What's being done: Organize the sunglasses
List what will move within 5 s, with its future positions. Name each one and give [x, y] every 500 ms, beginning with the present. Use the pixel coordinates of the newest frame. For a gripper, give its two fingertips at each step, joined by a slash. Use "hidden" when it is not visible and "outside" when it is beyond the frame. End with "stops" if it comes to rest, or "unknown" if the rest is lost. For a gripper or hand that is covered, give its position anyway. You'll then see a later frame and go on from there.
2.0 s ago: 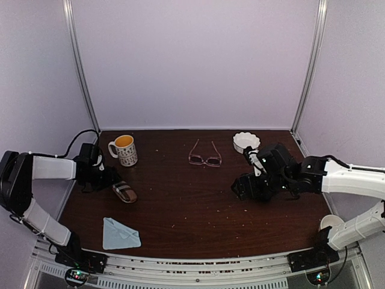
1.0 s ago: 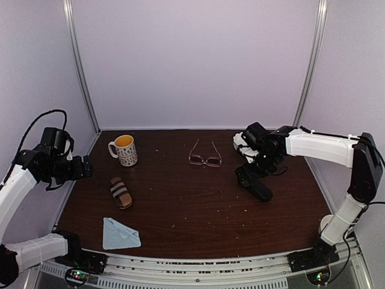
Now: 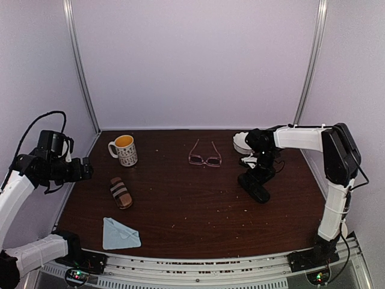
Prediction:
black glasses case with beige lining: [254, 188] [253, 188] [244, 182] [221, 166] [205, 158] [184, 158] [177, 160] [171, 162] [166, 163] [162, 163] [160, 161]
robot's left gripper: [71, 175]/[93, 170] [71, 175]/[93, 170] [74, 175]/[95, 170] [96, 172]/[112, 164] [120, 175]/[129, 160] [143, 170]/[148, 149] [151, 168]/[154, 147] [157, 171]/[160, 152] [159, 169]/[161, 155] [158, 170]/[161, 159] [150, 161]/[156, 155]
robot's right gripper: [250, 191]/[260, 184] [249, 192]/[260, 186] [242, 187]/[253, 181] [217, 174]/[229, 161] [204, 160]/[217, 143] [189, 169]/[196, 151] [179, 172]/[184, 154] [173, 174]/[176, 156] [173, 175]/[177, 153] [179, 178]/[195, 149] [196, 165]/[225, 147]

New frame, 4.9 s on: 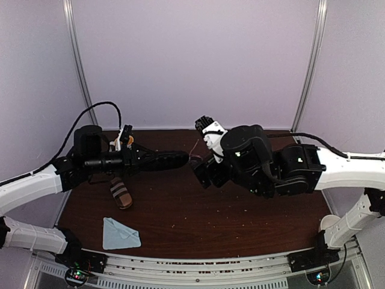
black glasses case with beige lining: [160, 161] [163, 162] [176, 153] [184, 147] [188, 144] [189, 143] [194, 148] [203, 162] [206, 173] [206, 179] [205, 180]
robot's left gripper: [151, 163]/[157, 155] [151, 163]/[158, 160] [164, 156]/[170, 153] [172, 147]/[174, 140] [177, 149]/[178, 141] [178, 147]/[178, 139] [172, 156]/[176, 148] [172, 165]/[178, 170] [189, 175]/[191, 186] [195, 182]/[199, 192] [195, 182]/[199, 190]
robot's right gripper: [192, 163]/[221, 142] [222, 151]/[244, 158] [220, 144]/[229, 160] [197, 141]/[206, 158] [190, 135]/[198, 153] [190, 134]/[195, 146] [189, 143]/[197, 151] [202, 159]/[209, 155] [203, 176]/[210, 169] [202, 181]/[208, 174] [203, 182]/[209, 175]

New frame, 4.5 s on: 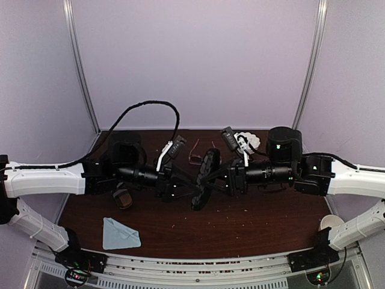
black glasses case with beige lining: [206, 179] [205, 180] [203, 182] [197, 186] [191, 193] [190, 190] [187, 185] [190, 188] [197, 196] [200, 199] [201, 199]
robot's left gripper: [196, 182]/[199, 192] [195, 182]/[199, 190] [182, 180]/[188, 184] [179, 182]/[185, 188] [185, 190]/[191, 195] [189, 191]/[191, 193] [182, 187]/[183, 188] [184, 191]/[186, 190] [191, 203]/[193, 202] [191, 202]/[198, 198] [181, 198]/[192, 194]
robot's right gripper: [202, 182]/[208, 174] [203, 183]/[209, 175] [204, 191]/[209, 184] [204, 195]/[210, 188] [194, 201]/[200, 195] [192, 200]/[200, 193] [192, 188]/[207, 181] [206, 182]/[226, 182] [213, 190]/[236, 190] [211, 195]/[235, 193] [211, 194]/[235, 193]

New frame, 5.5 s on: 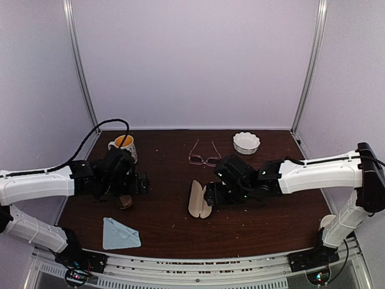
brown plaid glasses case: [121, 193] [122, 193] [123, 193] [124, 193] [126, 191] [129, 189] [141, 185] [157, 189] [161, 191] stops
black glasses case with beige lining: [200, 199] [200, 199] [204, 199] [205, 200] [204, 201] [201, 202] [195, 202] [192, 199] [185, 196] [176, 195] [173, 196]
robot's left gripper: [125, 185]/[148, 183] [103, 199]/[125, 199] [112, 196]/[133, 196] [110, 195]/[131, 194] [111, 196]/[132, 193] [116, 191]/[138, 191] [133, 194]/[147, 196] [150, 199]/[165, 206] [146, 189]/[163, 197] [117, 174]/[136, 184] [110, 177]/[130, 187]
robot's right gripper: [205, 197]/[225, 196] [205, 199]/[216, 197] [214, 202]/[218, 201] [216, 206]/[218, 206] [213, 207]/[215, 207] [211, 208]/[212, 208] [206, 208]/[206, 208] [200, 207]/[200, 207] [192, 204]/[192, 204] [185, 204]/[185, 204] [180, 204]/[184, 205]

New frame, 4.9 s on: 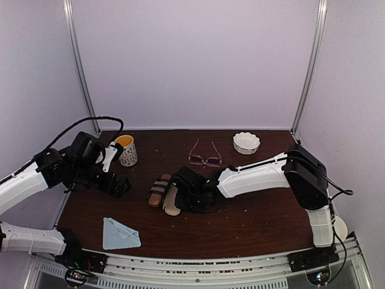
light blue cleaning cloth: [119, 235] [119, 235] [119, 235] [119, 235] [119, 235] [119, 235] [119, 235] [122, 235] [146, 235] [177, 230] [205, 226]
robot's left gripper: [110, 177]/[130, 187] [110, 177]/[130, 187] [110, 178]/[130, 188] [118, 194]/[136, 203] [128, 217]/[142, 224] [131, 234]/[142, 241] [131, 236]/[140, 243] [139, 239]/[139, 239] [159, 238]/[159, 238] [198, 227]/[198, 227] [225, 222]/[225, 222]
robot's right gripper: [181, 204]/[184, 205] [178, 203]/[188, 205] [185, 188]/[200, 190] [226, 180]/[246, 179] [251, 182]/[268, 183] [247, 183]/[264, 185] [246, 183]/[264, 185] [246, 184]/[263, 185] [246, 182]/[263, 184] [248, 181]/[265, 183] [256, 180]/[272, 184]

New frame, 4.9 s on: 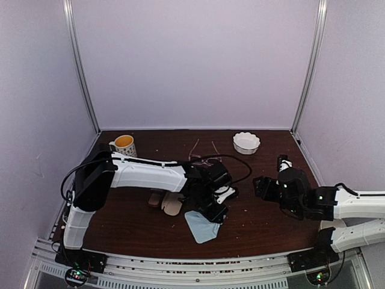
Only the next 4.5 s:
light blue cleaning cloth: [203, 226] [212, 225] stops
robot's left gripper: [221, 223]/[221, 223] [226, 217]/[234, 225] [201, 215]/[209, 224] [184, 218]/[191, 227] [166, 218]/[173, 226] [161, 215]/[168, 223] [158, 220]/[165, 226] stops
robot's right gripper: [254, 180]/[270, 184] [265, 170]/[283, 175] [257, 179]/[276, 176] [229, 206]/[242, 193] [231, 218]/[232, 207] [222, 231]/[223, 225] [219, 228]/[220, 222] [218, 223]/[218, 223] [218, 220]/[218, 220] [221, 212]/[221, 212]

